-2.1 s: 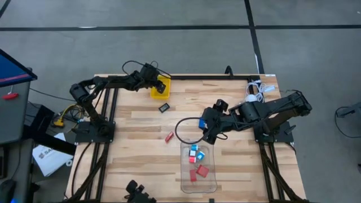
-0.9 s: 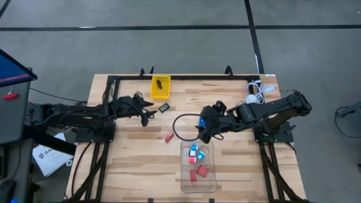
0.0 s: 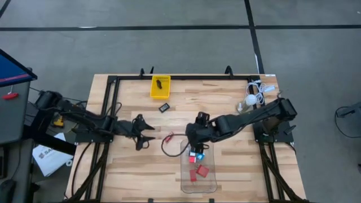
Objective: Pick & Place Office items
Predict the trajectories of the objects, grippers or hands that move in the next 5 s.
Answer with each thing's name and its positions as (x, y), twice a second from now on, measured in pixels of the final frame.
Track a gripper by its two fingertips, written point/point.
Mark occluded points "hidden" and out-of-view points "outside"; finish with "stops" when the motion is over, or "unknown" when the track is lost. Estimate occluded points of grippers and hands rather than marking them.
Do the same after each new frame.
red stamp: (169, 137) (169, 137) (169, 137) (169, 137) (169, 137) (168, 134) (168, 120) (158, 93) (165, 86) (160, 87) hidden
robot's left gripper: (155, 129)/(155, 137) (159, 134)/(160, 141) (165, 134)/(168, 142) (165, 133)/(169, 141) (165, 133)/(169, 140) (166, 136)/(167, 138) (166, 117)/(167, 118) (154, 93)/(155, 94) (161, 87)/(162, 88) (157, 87)/(158, 88) (157, 86)/(159, 88)
robot's right gripper: (190, 139)/(193, 125) (191, 135)/(194, 122) (194, 136)/(197, 123) (197, 139)/(200, 126) (200, 139)/(203, 125) (200, 139)/(203, 125) (202, 137)/(205, 124) stops

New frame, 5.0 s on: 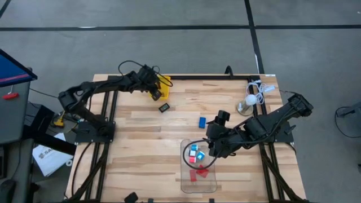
black stamp: (164, 108) (164, 108) (164, 108) (164, 108) (164, 108) (164, 108) (164, 108) (165, 107) hidden hidden (161, 87)
robot's left gripper: (157, 86)/(159, 88) (155, 113)/(158, 119) (156, 111)/(160, 118) (159, 108)/(163, 115) (158, 105)/(163, 112) (159, 106)/(163, 112) (159, 108)/(163, 114) (163, 115)/(164, 118) (167, 115)/(169, 119) (157, 89)/(160, 91) (157, 87)/(160, 89)
robot's right gripper: (203, 137)/(207, 123) (205, 138)/(209, 124) (207, 140)/(210, 126) (207, 139)/(211, 125) (209, 142)/(212, 128) (209, 142)/(213, 128) (209, 141)/(213, 128) (210, 143)/(214, 129) (212, 143)/(216, 130) (212, 142)/(216, 128) (211, 139)/(215, 125)

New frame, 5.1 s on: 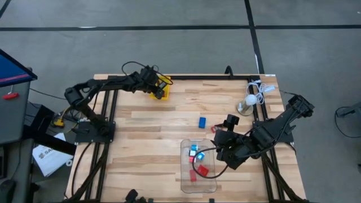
robot's left gripper: (158, 88)/(161, 90) (158, 88)/(161, 90) (158, 87)/(162, 91) (166, 103)/(168, 108) (168, 106)/(169, 113) (168, 106)/(169, 114) (166, 102)/(167, 109) (163, 102)/(164, 110) (164, 103)/(165, 111) stops
robot's right gripper: (211, 139)/(215, 125) (211, 139)/(215, 125) (211, 139)/(215, 125) (221, 134)/(227, 122) (233, 127)/(237, 116) (215, 101)/(222, 91) (218, 95)/(228, 94) (225, 117)/(235, 111) (228, 126)/(229, 115) (219, 134)/(219, 123) (214, 133)/(214, 122)

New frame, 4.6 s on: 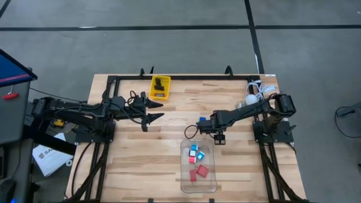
red stamp: hidden (217, 128) (217, 128) (215, 123) (201, 106) (187, 99) (173, 94) (169, 93) (165, 92) (162, 90) (161, 91)
robot's left gripper: (164, 105)/(165, 113) (164, 106)/(165, 114) (164, 106)/(165, 114) (163, 105)/(164, 112) (160, 99)/(163, 106) (157, 101)/(161, 109) (159, 102)/(164, 108) (161, 100)/(165, 104) (159, 97)/(164, 102) (159, 92)/(164, 97) (158, 91)/(163, 95)
robot's right gripper: (218, 134)/(218, 124) (215, 133)/(214, 122) (215, 133)/(215, 124) (213, 126)/(214, 122) (196, 103)/(197, 98) (185, 101)/(185, 97) (173, 92)/(173, 88) (168, 91)/(168, 88) (169, 87)/(168, 84) (162, 88)/(162, 85) (162, 88)/(161, 85)

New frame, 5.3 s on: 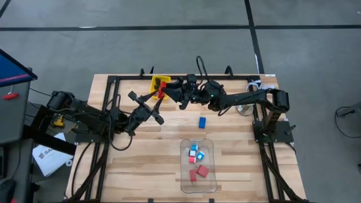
red stamp: (161, 90) (161, 86) (158, 86) (150, 79) (151, 79) (157, 75) (160, 72) (160, 77) (160, 82) (163, 84) (165, 86)
robot's left gripper: (159, 90)/(164, 95) (160, 88)/(163, 90) (157, 86)/(159, 88) (145, 77)/(148, 79) (145, 81)/(147, 82) (156, 74)/(158, 75) (154, 72)/(155, 73) (158, 81)/(159, 82) (159, 85)/(161, 86) (160, 88)/(162, 88) (164, 89)/(165, 89)
robot's right gripper: (162, 88)/(162, 84) (162, 86)/(162, 83) (162, 87)/(162, 85) (160, 100)/(160, 98) (172, 109)/(172, 107) (188, 117)/(188, 115) (193, 121)/(193, 119) (194, 127)/(194, 125) (195, 130)/(195, 128) stops

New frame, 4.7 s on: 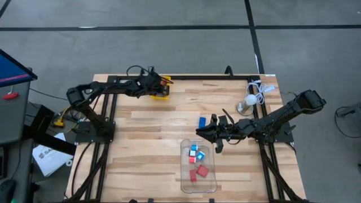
robot's left gripper: (161, 88)/(163, 88) (164, 88)/(167, 88) (167, 91)/(171, 94) (164, 110)/(166, 116) (161, 91)/(165, 96) (156, 90)/(160, 95) stops
robot's right gripper: (196, 133)/(196, 130) (196, 133)/(196, 131) (196, 134)/(197, 132) (207, 114)/(209, 111) (204, 102)/(213, 99) (201, 117)/(212, 117) (197, 115)/(207, 115) (199, 120)/(209, 119) (199, 121)/(209, 120) (198, 121)/(209, 121) (199, 124)/(207, 123)

